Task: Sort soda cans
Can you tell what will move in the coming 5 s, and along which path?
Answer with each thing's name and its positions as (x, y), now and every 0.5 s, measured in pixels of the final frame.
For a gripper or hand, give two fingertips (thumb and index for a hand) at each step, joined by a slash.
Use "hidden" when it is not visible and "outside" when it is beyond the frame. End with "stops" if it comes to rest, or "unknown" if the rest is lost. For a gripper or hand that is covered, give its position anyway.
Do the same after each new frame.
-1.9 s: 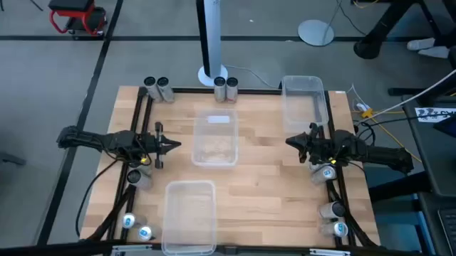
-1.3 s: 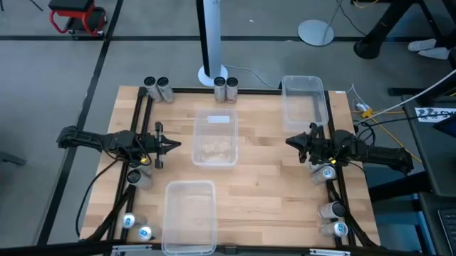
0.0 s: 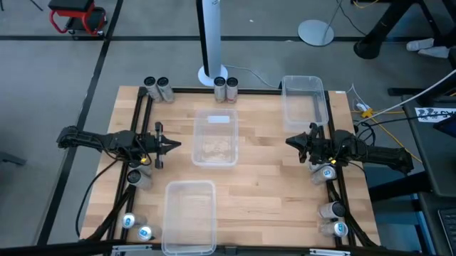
clear plastic bin with white label: (215, 138) (215, 138) (215, 138) (215, 138) (215, 138) (215, 138) (215, 138) (215, 138) (216, 137) (219, 139) (231, 153)
robot's left gripper: (182, 144)/(182, 145) (180, 141)/(180, 141) (175, 127)/(175, 127) (195, 125)/(195, 125) (210, 132)/(210, 133) (197, 171)/(197, 172) (212, 168)/(212, 171) (221, 153)/(221, 164) (223, 159)/(223, 169) (229, 162)/(229, 163) (246, 167)/(246, 168)
robot's right gripper: (285, 143)/(285, 141) (285, 141)/(286, 140) (287, 135)/(288, 134) (288, 134)/(289, 133) (288, 136)/(289, 135) (288, 141)/(288, 140) (288, 143)/(289, 142) (287, 144)/(287, 143) (286, 144)/(286, 143) (286, 138)/(287, 137) (290, 135)/(291, 134)

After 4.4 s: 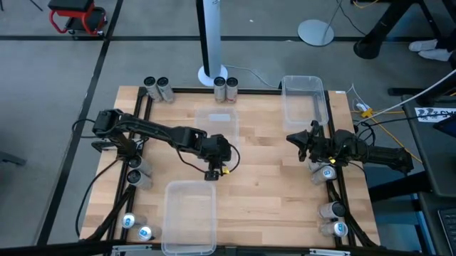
clear plastic bin with white label: (217, 136) (229, 150) (241, 164) (254, 178) (253, 184) (254, 186) (255, 187) (255, 187) (255, 187) (255, 190) (252, 196)
robot's left gripper: (226, 162)/(226, 164) (243, 164)/(243, 165) (249, 193)/(249, 194) (245, 211)/(245, 213) (244, 217)/(243, 220) (248, 210)/(245, 218) (245, 172)/(242, 185) (256, 138)/(255, 148) (259, 148)/(257, 157) (255, 155)/(255, 156) (246, 157)/(246, 159)

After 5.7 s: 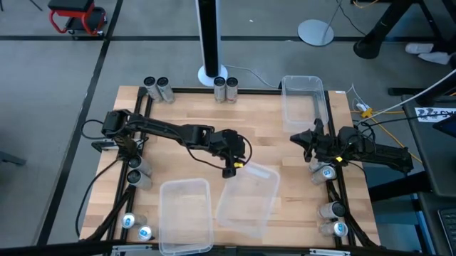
clear plastic bin with white label: (249, 198) (248, 197) (248, 197) (248, 197) (248, 197) (248, 197) (248, 197) (249, 196) (258, 171) (261, 160) (261, 160)
robot's left gripper: (245, 158)/(245, 162) (244, 149)/(244, 159) (229, 180)/(226, 190) (222, 175)/(220, 186) (229, 182)/(226, 193) (235, 211)/(230, 221) (235, 216)/(229, 227) (238, 213)/(233, 223) (249, 183)/(247, 194) (229, 156)/(228, 168) (197, 123)/(200, 133)
robot's right gripper: (290, 140)/(290, 138) (292, 141)/(293, 139) (284, 147)/(285, 139) (272, 139)/(273, 132) (272, 139)/(273, 132) (272, 139)/(273, 132) (272, 140)/(273, 133) (272, 140)/(273, 133) (272, 140)/(273, 133) (275, 137)/(276, 130) (267, 125)/(269, 118)

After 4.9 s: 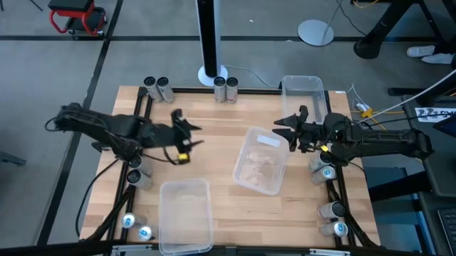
human hand: outside outside outside (253, 229)/(269, 221) (244, 217)/(262, 217) (241, 216)/(256, 219) (237, 216)/(253, 219) (234, 216)/(251, 220) stops
robot's left gripper: (201, 129)/(203, 140) (196, 106)/(200, 116) (193, 100)/(197, 110) (193, 104)/(197, 113) (192, 107)/(196, 116) (191, 109)/(195, 118) (191, 109)/(194, 118) (191, 109)/(194, 118) (191, 109)/(194, 118) (191, 110)/(195, 119) (192, 113)/(196, 122)
robot's right gripper: (271, 129)/(273, 122) (249, 108)/(248, 102) (247, 77)/(245, 71) (241, 69)/(234, 56) (238, 75)/(232, 60) (232, 85)/(228, 70) (232, 91)/(227, 77) (232, 93)/(228, 81) (233, 94)/(229, 81) (232, 96)/(228, 84) (232, 96)/(228, 85)

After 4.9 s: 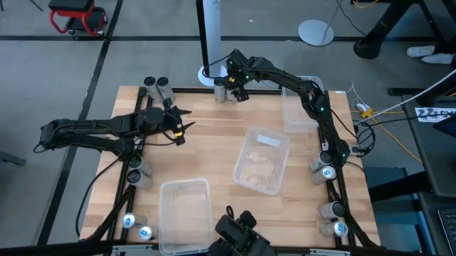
silver can with dark top: (232, 90) (235, 89) (242, 85) (252, 98) (259, 116) (263, 132) (260, 135) (256, 139) (253, 142) stops
human hand: (232, 217)/(249, 222) (236, 221)/(254, 225) (247, 238)/(268, 238) outside outside outside outside outside outside outside outside
robot's right gripper: (232, 96)/(228, 85) (235, 93)/(231, 83) (243, 89)/(238, 78) (256, 101)/(250, 88) (260, 125)/(252, 113) (264, 138)/(255, 126) (264, 147)/(256, 137) (258, 147)/(251, 137) (253, 148)/(247, 137) (255, 148)/(248, 133) (270, 140)/(261, 123)

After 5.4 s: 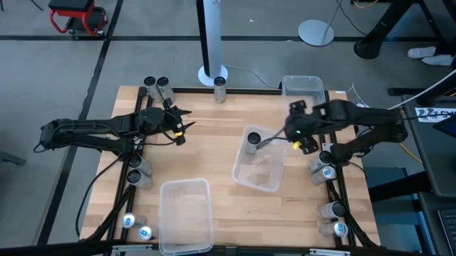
silver can with dark top: (320, 161) (320, 161) (318, 161) (319, 161) (319, 161) (319, 161) (319, 160) (311, 155) (303, 150) (295, 144) (291, 141)
robot's right gripper: (296, 138)/(290, 119) (305, 149)/(300, 130) (313, 158)/(306, 141) (320, 164)/(315, 147) (324, 166)/(319, 149) (325, 166)/(320, 149) (324, 165)/(320, 152) (318, 159)/(314, 147) (314, 151)/(311, 138) (302, 141)/(299, 128) (288, 147)/(282, 136)

